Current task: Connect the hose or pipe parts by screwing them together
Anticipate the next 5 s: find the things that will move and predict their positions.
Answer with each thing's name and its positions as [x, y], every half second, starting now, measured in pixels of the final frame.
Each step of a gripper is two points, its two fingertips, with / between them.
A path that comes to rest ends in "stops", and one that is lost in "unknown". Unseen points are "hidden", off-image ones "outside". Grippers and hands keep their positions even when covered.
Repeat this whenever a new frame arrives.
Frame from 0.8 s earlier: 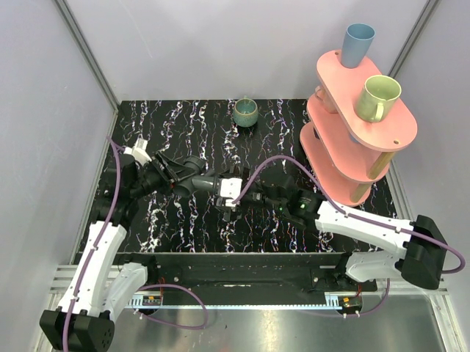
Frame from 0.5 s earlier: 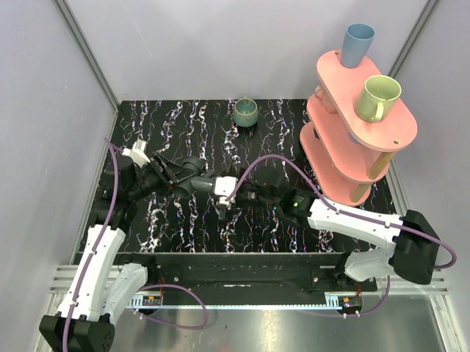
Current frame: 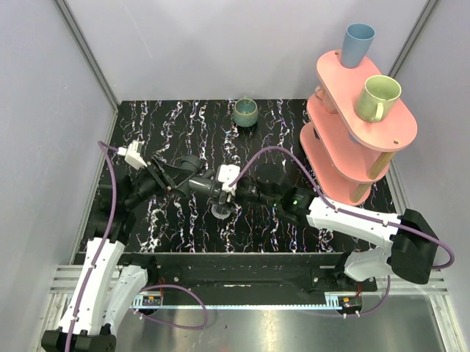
dark grey branched pipe fitting: [191, 177] [194, 172] [196, 171] [196, 175] [196, 178] [195, 177] [196, 180] [200, 185] [200, 183] [194, 183] [194, 183]
clear plastic elbow pipe: [221, 201] [227, 193] [231, 190] [231, 189] [230, 191] [226, 199] [221, 207] [218, 212] [216, 209] [206, 209] [206, 209]
left gripper: [193, 173]/[184, 191] [192, 170]/[180, 190] [193, 169]/[180, 188] [196, 170]/[183, 184] [198, 171]/[186, 182] [197, 172]/[186, 184] [198, 175]/[187, 189] [200, 179]/[189, 191] [198, 171]/[187, 182] [190, 163]/[177, 175] [194, 155]/[179, 168]
right gripper: [216, 181]/[214, 203] [222, 179]/[219, 193] [228, 176]/[223, 195] [232, 172]/[226, 208] [234, 170]/[228, 216] [225, 179]/[224, 210] [218, 186]/[221, 204] [222, 191]/[232, 205] [233, 195]/[247, 211] [235, 193]/[249, 209] [245, 185]/[258, 203]

